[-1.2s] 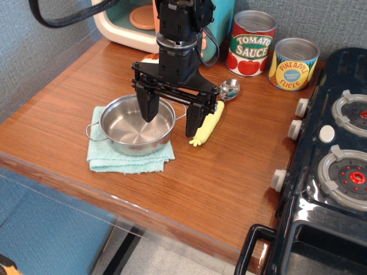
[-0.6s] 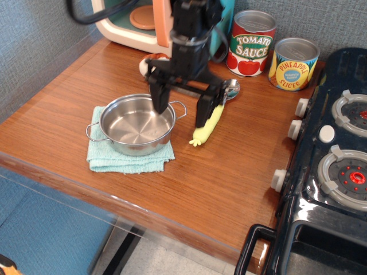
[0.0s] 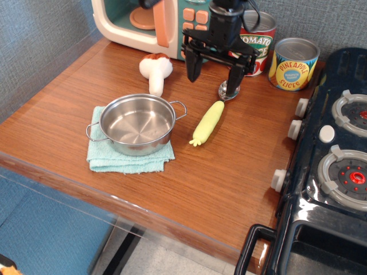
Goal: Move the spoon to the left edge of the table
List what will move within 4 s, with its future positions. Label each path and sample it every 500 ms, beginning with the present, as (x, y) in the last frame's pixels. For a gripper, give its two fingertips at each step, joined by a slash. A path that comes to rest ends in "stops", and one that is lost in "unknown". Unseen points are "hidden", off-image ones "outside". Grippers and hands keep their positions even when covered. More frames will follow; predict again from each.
spoon with yellow-green handle: (214, 113) (214, 113) (216, 115) (230, 95) (204, 58) (122, 45) (73, 62) (67, 76) (66, 79)
black robot gripper: (193, 81)/(231, 95) (201, 105)/(239, 115) (209, 112)/(236, 119) (225, 91)/(245, 96) (201, 52)/(219, 56) (120, 39)/(137, 44) (72, 56)/(87, 62) (65, 73)/(81, 79) (58, 63)/(83, 70)

